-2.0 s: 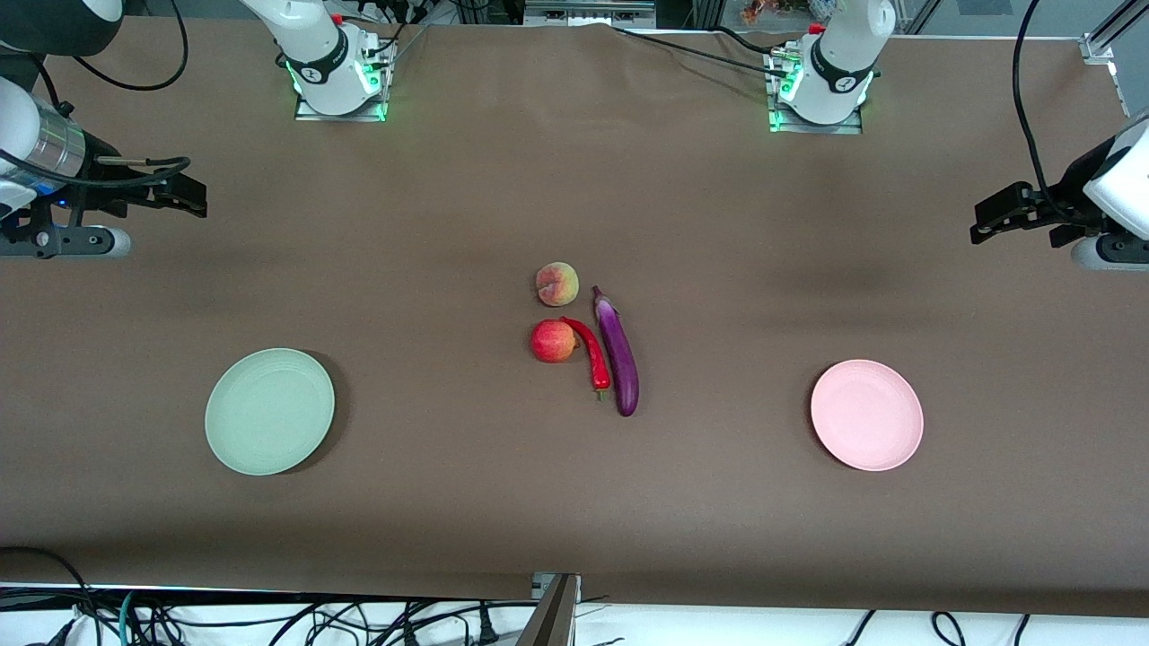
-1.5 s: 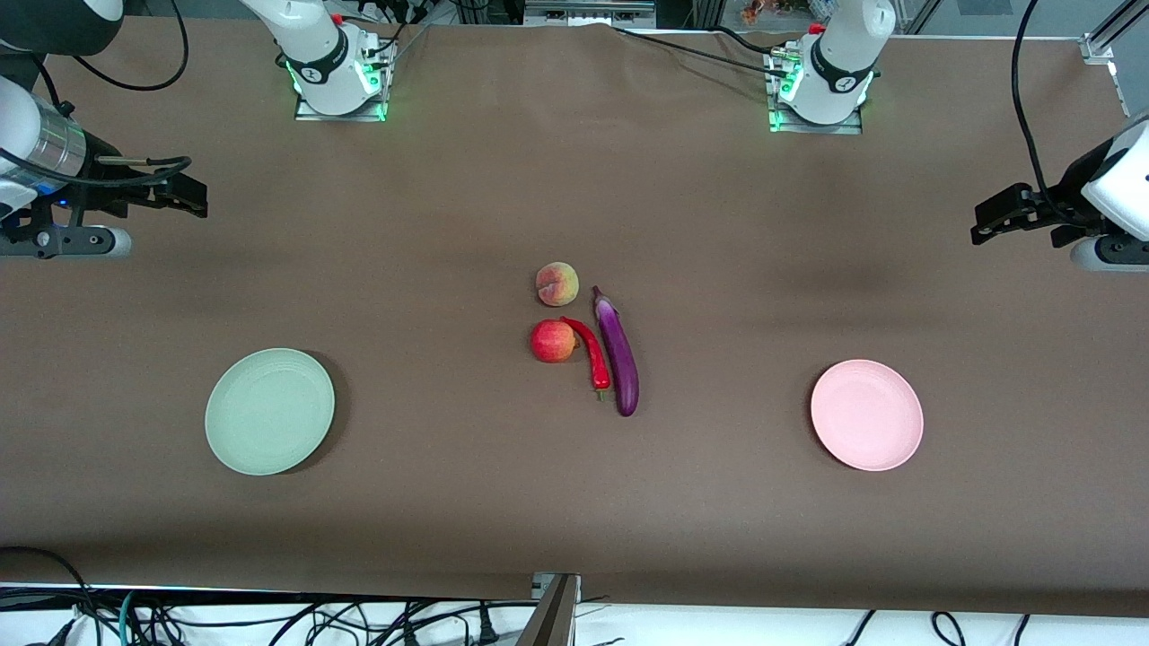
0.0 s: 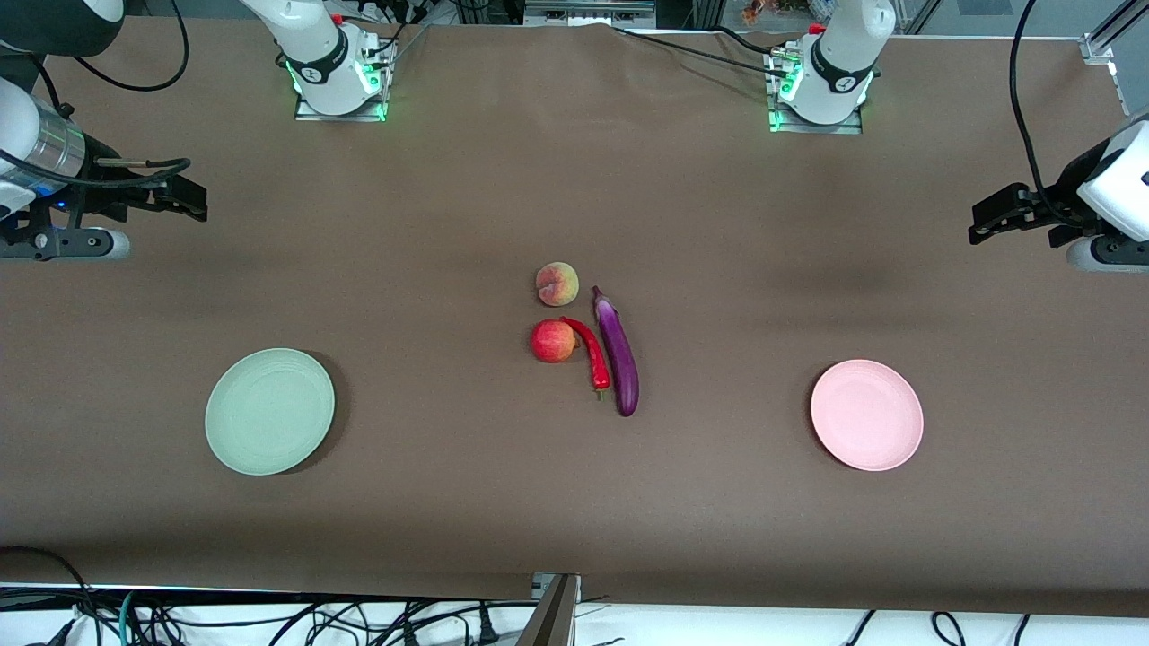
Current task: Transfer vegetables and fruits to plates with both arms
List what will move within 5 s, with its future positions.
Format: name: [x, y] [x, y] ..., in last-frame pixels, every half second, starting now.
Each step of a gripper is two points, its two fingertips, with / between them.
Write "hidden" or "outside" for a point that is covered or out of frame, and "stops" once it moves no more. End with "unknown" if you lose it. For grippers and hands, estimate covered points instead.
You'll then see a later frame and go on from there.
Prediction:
robot's left gripper: [972, 237]/[1046, 239] [972, 237]/[1046, 239] [972, 237]/[1046, 239] [972, 237]/[1046, 239] [972, 237]/[1046, 239] [972, 237]/[1046, 239] [969, 237]/[1043, 239] [957, 236]/[1031, 240] [925, 257]/[993, 262] [828, 282]/[888, 280] [712, 352]/[760, 342]
robot's right gripper: [127, 215]/[200, 215] [127, 217]/[200, 217] [126, 221]/[199, 221] [125, 221]/[199, 221] [137, 226]/[208, 225] [169, 242]/[235, 240] [270, 271]/[326, 270] [389, 294]/[442, 295] [477, 294]/[526, 295] [522, 289]/[569, 291] [531, 286]/[576, 288]

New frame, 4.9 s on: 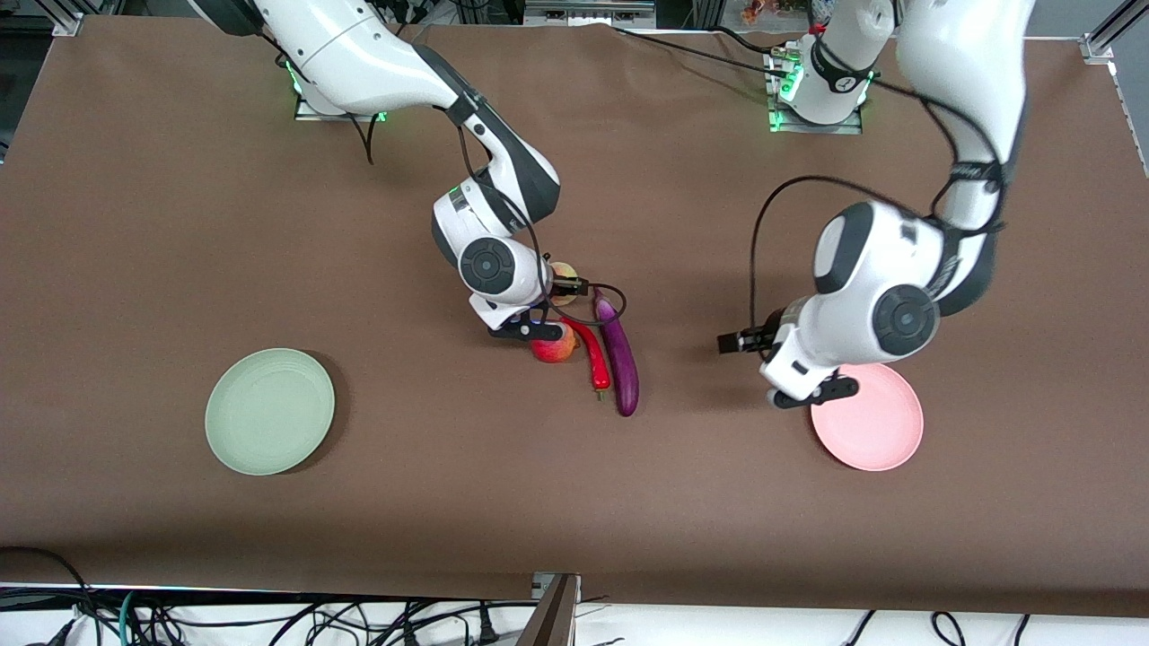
yellow-pink peach: [557, 284] [555, 284] [513, 297] [366, 342] [257, 385] [245, 414] [249, 424] [254, 441] [260, 448] stops
purple eggplant: [618, 352] [618, 352] [618, 352] [618, 352] [628, 354] [684, 375] [818, 396] [861, 408] [882, 412] stops
robot's left gripper: [727, 342]/[777, 334] [643, 353]/[688, 337] [619, 347]/[659, 333] [607, 340]/[644, 327] [611, 341]/[630, 334] [669, 363]/[687, 358] [820, 383]/[837, 383] [884, 394]/[900, 397] [873, 396]/[890, 399] [861, 394]/[907, 402] [854, 388]/[900, 398]
robot's right gripper: [528, 287]/[574, 290] [538, 285]/[577, 287] [507, 292]/[548, 294] [342, 347]/[383, 341] [235, 395]/[276, 380] [221, 421]/[262, 403] [218, 430]/[266, 407] [266, 417]/[315, 398] [407, 378]/[455, 370] [500, 358]/[548, 358] [521, 348]/[568, 348]

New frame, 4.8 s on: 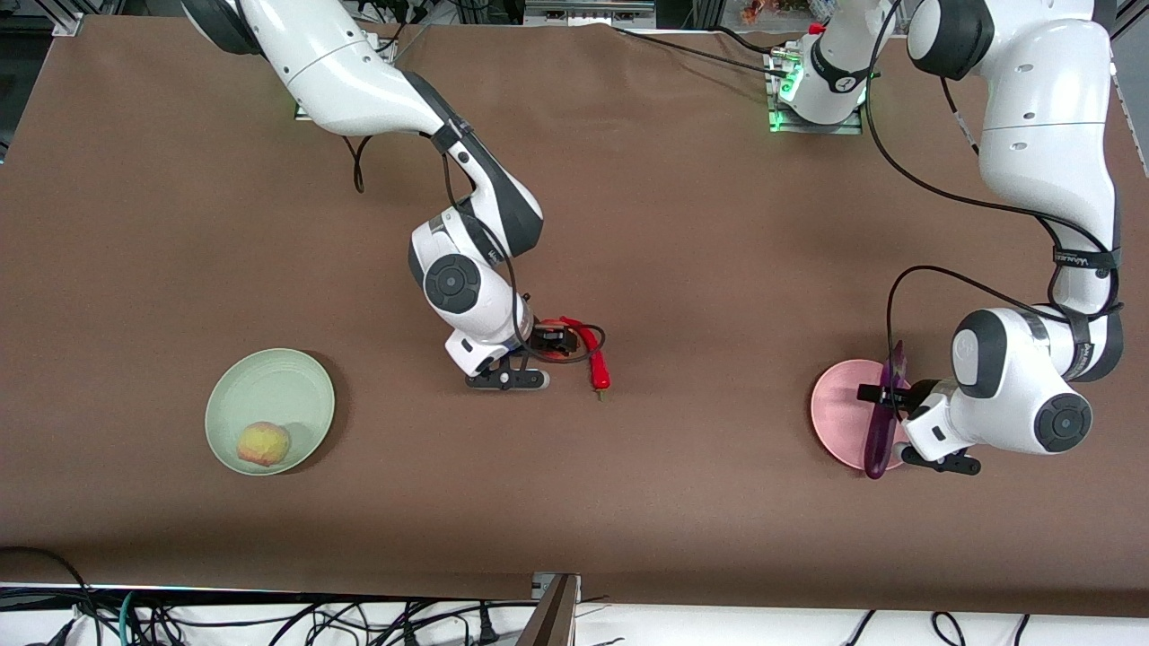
round red fruit: [553, 341] [553, 341] [478, 359] [401, 377] [327, 393] [299, 398] stops
red chili pepper: [592, 353] [592, 353] [592, 353] [592, 353] [592, 353] [590, 353] [626, 361] [739, 380] [834, 387] [843, 389] [842, 394]
robot's left gripper: [861, 393]/[907, 402] [814, 377]/[862, 384] [711, 363]/[758, 355] [617, 356]/[661, 339] [568, 345]/[609, 327] [571, 344]/[600, 333] [598, 346]/[606, 343] [741, 370]/[750, 368] [835, 379]/[844, 379] [844, 380]/[853, 381] [835, 382]/[868, 386]
robot's right gripper: [517, 351]/[564, 351] [524, 346]/[570, 346] [534, 347]/[574, 346] [445, 373]/[488, 371] [305, 404]/[347, 394] [274, 408]/[317, 397] [282, 411]/[323, 400] [257, 413]/[307, 399] [199, 376]/[257, 359] [144, 304]/[211, 285] [109, 266]/[179, 249]

